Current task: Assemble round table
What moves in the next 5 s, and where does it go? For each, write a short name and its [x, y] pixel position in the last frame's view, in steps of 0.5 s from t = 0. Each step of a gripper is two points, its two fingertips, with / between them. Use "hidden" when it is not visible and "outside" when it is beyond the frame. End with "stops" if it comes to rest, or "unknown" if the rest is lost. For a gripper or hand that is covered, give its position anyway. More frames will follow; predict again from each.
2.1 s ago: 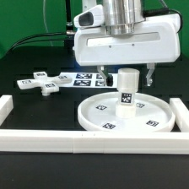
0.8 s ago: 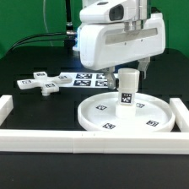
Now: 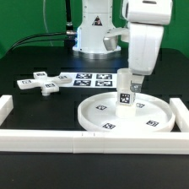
gripper: [136, 90]/[134, 80] [135, 91]/[128, 81] [133, 92]/[127, 81] [131, 91]/[127, 84] [130, 92]/[128, 85] [126, 91]/[137, 86] [121, 90]/[138, 87] [117, 88]/[138, 89] [117, 88]/[137, 90] [120, 86]/[133, 92] [126, 85]/[130, 92]

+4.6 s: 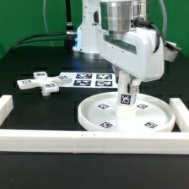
gripper: [122, 86]/[132, 92] [127, 85]/[131, 92] [123, 83]/[139, 93] [114, 85]/[143, 89] [112, 87]/[145, 85] [113, 87]/[143, 81] [111, 88]/[134, 80] [121, 89]/[130, 79] [128, 89]/[128, 79] [128, 90]/[126, 79] [127, 90]/[125, 80]

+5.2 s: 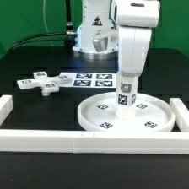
gripper: [126, 90]/[125, 80] [125, 88]/[125, 82] [124, 88]/[126, 82] [119, 87]/[132, 83] [118, 86]/[135, 84] [117, 85]/[138, 85] [118, 84]/[138, 86] [122, 83]/[136, 87] [118, 79]/[142, 85] [113, 73]/[143, 75] [103, 68]/[134, 68]

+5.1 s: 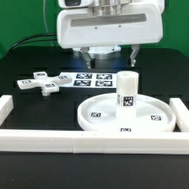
gripper: [96, 68]/[128, 66] [86, 67]/[118, 65] [58, 63]/[89, 60] [34, 61]/[64, 59] [32, 60]/[62, 60] [21, 61]/[48, 62] [24, 64]/[48, 67] [30, 68]/[54, 71] [31, 73]/[55, 75] [33, 76]/[57, 78] [33, 78]/[57, 81]

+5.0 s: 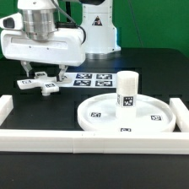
white cross-shaped table base: [45, 82] [45, 82] [45, 82] [47, 78] [63, 57] [81, 52] [99, 51] [115, 51] [123, 57] [127, 62] [127, 67]
gripper: [33, 78]/[57, 81] [33, 80]/[57, 83] [33, 82]/[56, 85] [35, 82]/[52, 84] [48, 60]/[66, 61] [74, 50]/[94, 50] [103, 49]/[126, 48] [104, 51]/[127, 51] [113, 60]/[137, 59] [116, 63]/[140, 63] [115, 69]/[138, 68]

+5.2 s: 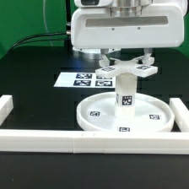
gripper: [115, 70]/[138, 70] [114, 70]/[137, 70] [114, 70]/[137, 70] [119, 69]/[137, 73] [124, 68]/[133, 74] [127, 67]/[130, 75] [129, 52]/[137, 61] [123, 55]/[147, 61] [122, 55]/[155, 58] [119, 57]/[152, 54] [125, 58]/[148, 52]

